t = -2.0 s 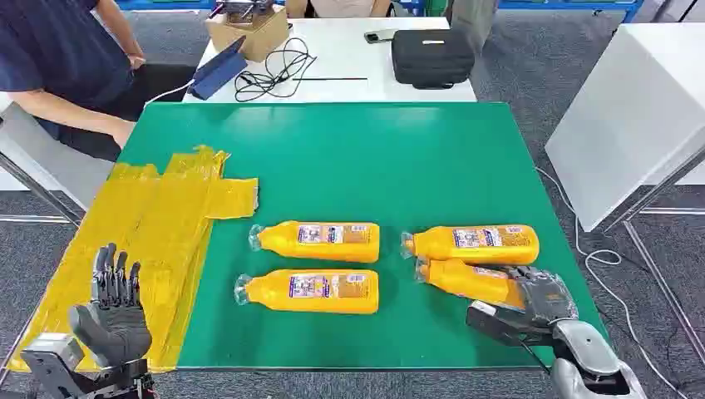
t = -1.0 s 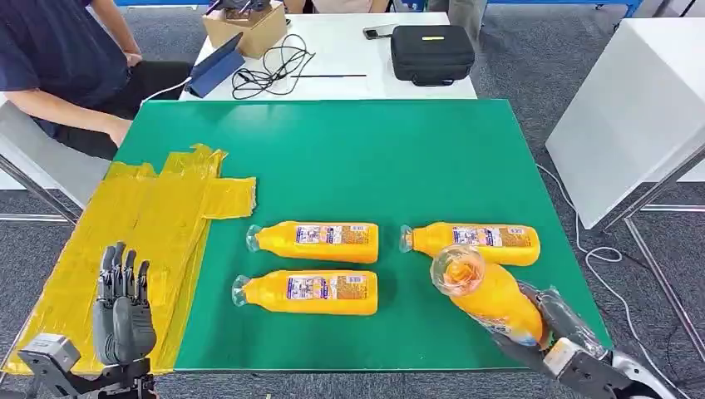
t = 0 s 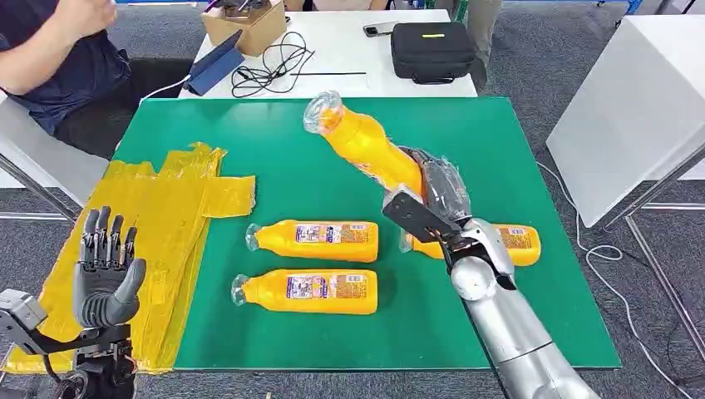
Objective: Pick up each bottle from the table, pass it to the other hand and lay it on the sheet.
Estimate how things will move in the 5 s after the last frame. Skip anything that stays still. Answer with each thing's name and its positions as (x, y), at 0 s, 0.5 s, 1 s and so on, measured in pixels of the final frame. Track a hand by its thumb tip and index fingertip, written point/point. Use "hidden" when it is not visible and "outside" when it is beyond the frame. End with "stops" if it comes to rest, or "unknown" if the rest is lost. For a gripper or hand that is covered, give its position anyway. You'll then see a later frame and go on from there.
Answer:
orange plastic bottle: (369, 149) (267, 139) (203, 161) (166, 206) (129, 251) (121, 264) (135, 270) (154, 263) (158, 259) (163, 255) (145, 240)
left robot hand: (140, 261)/(94, 212) (145, 236)/(110, 186) (140, 236)/(107, 183) (128, 252)/(92, 195) (117, 268)/(76, 207) (139, 269)/(98, 213) (176, 269)/(139, 223) (197, 266)/(169, 231) (200, 265)/(173, 229) (203, 263)/(176, 227) (180, 250)/(151, 213)
right robot hand: (390, 198)/(398, 149) (299, 189)/(305, 138) (248, 210)/(248, 157) (224, 252)/(215, 197) (201, 294)/(183, 237) (193, 300)/(175, 242) (200, 299)/(186, 242) (213, 295)/(202, 236) (215, 293)/(207, 229) (218, 291)/(211, 222) (299, 215)/(307, 164)
human hand on the left: (112, 4)/(116, 14) outside outside outside (128, 112)/(133, 119) (131, 109)/(136, 116) stops

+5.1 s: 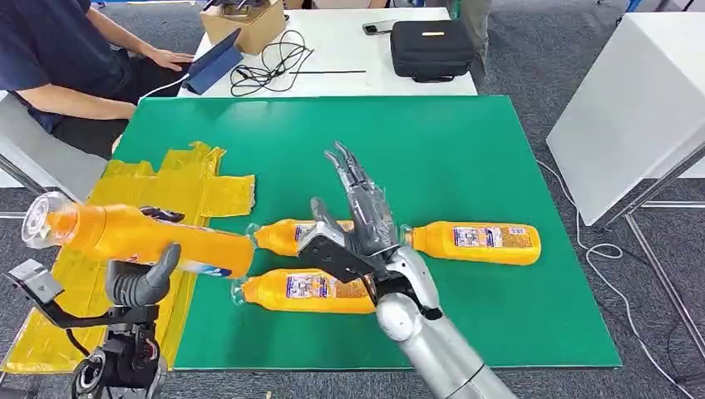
orange plastic bottle: (141, 237) (113, 228) (110, 212) (139, 214) (178, 232) (191, 243) (185, 241) (178, 232) (158, 207) (142, 180) (135, 160)
left robot hand: (175, 247)/(145, 211) (153, 233)/(119, 205) (145, 227)/(119, 186) (166, 232)/(152, 188) (201, 249)/(193, 208) (213, 260)/(204, 217) (204, 260)/(192, 209) (191, 252)/(175, 198) (169, 231)/(135, 187) (155, 221)/(111, 183) (152, 222)/(107, 183)
right robot hand: (315, 199)/(326, 152) (352, 181)/(361, 129) (377, 183)/(384, 130) (405, 201)/(410, 146) (421, 229)/(425, 171) (420, 242)/(424, 185) (408, 238)/(412, 186) (401, 242)/(404, 188) (395, 246)/(398, 192) (390, 251)/(392, 197) (384, 259)/(387, 205)
human hand on the left: (136, 107)/(138, 115) (139, 104)/(141, 111) (137, 108)/(137, 117) (136, 108)/(137, 117) (138, 105)/(139, 112) (138, 103)/(141, 111) (137, 105)/(139, 113) (135, 56)/(149, 71) (133, 31)/(147, 52) (130, 57)/(133, 75) (127, 91)/(119, 102)
human hand on the right: (181, 69)/(195, 57) (146, 55)/(164, 51) (146, 62)/(167, 56) (153, 67)/(174, 57) (156, 68)/(176, 56) (156, 68)/(176, 56) (162, 70)/(182, 59) (138, 50)/(137, 38) (120, 42)/(124, 33) (126, 53)/(142, 48) (137, 65)/(152, 63)

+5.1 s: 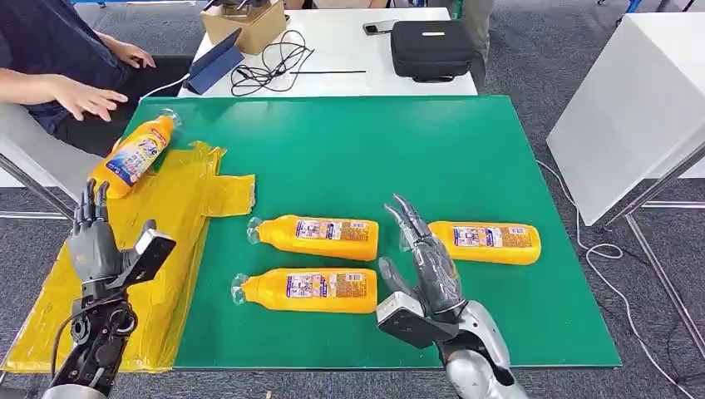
orange plastic bottle: (133, 155) (115, 152) (162, 72) (197, 71) stops
orange plastic bottle: (308, 291) (308, 291) (308, 291) (308, 291) (308, 291) (308, 289) (308, 290) (314, 291) (323, 290) (330, 287) (326, 273)
left robot hand: (151, 223)/(106, 183) (81, 198)/(47, 169) (37, 195)/(43, 164) (55, 171)/(67, 137) (62, 176)/(75, 138) (64, 163)/(79, 128) (83, 140)/(99, 110) (83, 136)/(100, 108) (78, 143)/(95, 115) (73, 154)/(89, 127) (75, 162)/(85, 135)
right robot hand: (383, 260)/(386, 206) (373, 268)/(377, 217) (360, 272)/(369, 222) (312, 282)/(308, 234) (284, 293)/(277, 250) (286, 288)/(282, 243) (297, 302)/(299, 250) (313, 311)/(314, 261) (328, 314)/(326, 267) (338, 313)/(335, 266) (339, 305)/(339, 256)
human hand on the left: (127, 98)/(116, 107) (134, 123)/(151, 134) (150, 61)/(172, 77) (185, 65)/(203, 79) (121, 87)/(125, 96) (128, 117)/(120, 137) (134, 117)/(124, 139) stops
human hand on the right: (139, 67)/(154, 66) (139, 69)/(155, 67) (134, 64)/(152, 64) (137, 62)/(153, 58) (144, 69)/(157, 68) (136, 53)/(147, 52) (121, 48)/(132, 47) stops

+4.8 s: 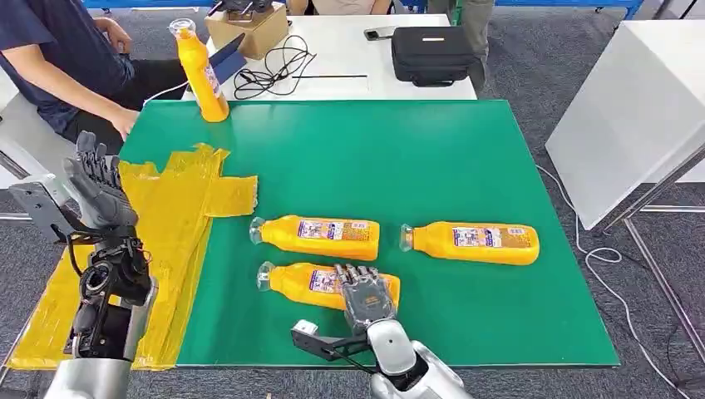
orange plastic bottle: (332, 287) (319, 252) (351, 168) (303, 138) (248, 152) (214, 168) (189, 172) (176, 176) (172, 184) (145, 203) (103, 193)
left robot hand: (69, 161)/(86, 133) (82, 163)/(84, 138) (139, 167)/(123, 140) (200, 163)/(178, 128) (218, 161)/(191, 135) (211, 163)/(187, 141) (204, 166)/(190, 136) (200, 170)/(190, 140) (192, 174)/(180, 148) (157, 190)/(141, 165) (130, 213)/(118, 157)
right robot hand: (342, 312)/(337, 266) (335, 295)/(343, 243) (362, 224)/(379, 168) (328, 193)/(336, 131) (280, 201)/(284, 140) (253, 214)/(253, 154) (237, 217)/(233, 155) (229, 222)/(223, 159) (228, 230)/(219, 167) (261, 191)/(275, 125) (316, 156)/(324, 98)
human hand on the left: (141, 115)/(130, 139) (131, 122)/(119, 147) (134, 115)/(123, 138) stops

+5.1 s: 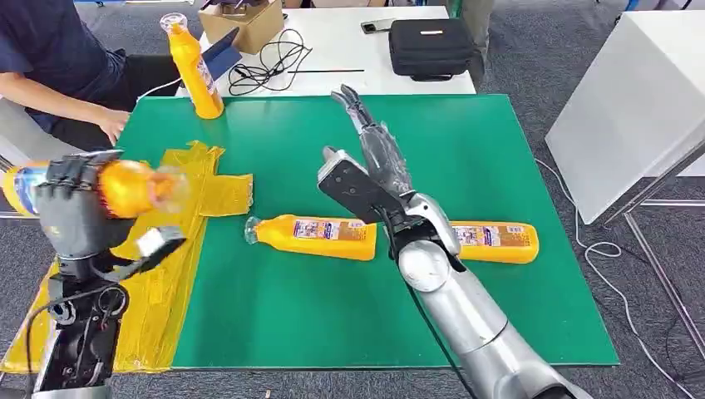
orange plastic bottle: (94, 190) (121, 210) (156, 232) (175, 246) (184, 245) (190, 238) (192, 237) (192, 237) (192, 237) (191, 239) (191, 248)
left robot hand: (126, 218)/(115, 154) (151, 232)/(151, 179) (182, 253)/(184, 205) (198, 267)/(197, 220) (208, 269)/(203, 220) (222, 266)/(205, 217) (225, 266)/(206, 216) (225, 266)/(206, 216) (225, 266)/(206, 216) (199, 255)/(185, 208) (73, 203)/(80, 170)
right robot hand: (327, 150)/(333, 94) (342, 151)/(345, 97) (353, 159)/(354, 105) (361, 170)/(361, 115) (364, 174)/(365, 120) (364, 175)/(365, 121) (363, 175)/(365, 121) (363, 175)/(365, 121) (363, 175)/(365, 121) (367, 185)/(369, 131) (386, 231)/(390, 179)

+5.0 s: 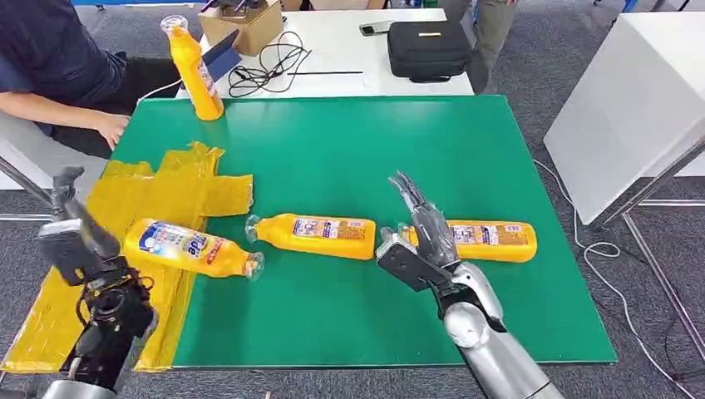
orange plastic bottle: (191, 248) (191, 250) (191, 250) (191, 250) (191, 250) (191, 250) (188, 247) (162, 209) (119, 102) (180, 100) (180, 99)
orange plastic bottle: (316, 236) (316, 236) (316, 236) (316, 236) (316, 236) (316, 236) (316, 236) (316, 235) (310, 237) (306, 239) (302, 241)
left robot hand: (73, 203)/(80, 170) (82, 225)/(31, 151) (66, 226)/(17, 151) (73, 209)/(28, 132) (92, 176)/(51, 100) (111, 147)/(75, 74) (123, 142)/(89, 72) (123, 140)/(93, 72) (115, 147)/(85, 78) (98, 155)/(67, 85) (81, 158)/(57, 89)
right robot hand: (386, 231)/(390, 179) (387, 231)/(391, 181) (376, 232)/(385, 180) (342, 236)/(360, 183) (314, 238)/(331, 195) (314, 250)/(328, 209) (338, 256)/(350, 214) (340, 258)/(351, 216) (335, 261)/(345, 219) (331, 262)/(342, 224) (329, 263)/(339, 226)
human hand on the left: (131, 118)/(118, 144) (132, 116)/(119, 143) (132, 116)/(119, 143) (132, 116)/(119, 143) outside outside (146, 176)/(152, 194) (131, 196)/(126, 223) (128, 116)/(149, 138) (172, 127)/(185, 151) (134, 124)/(127, 148)

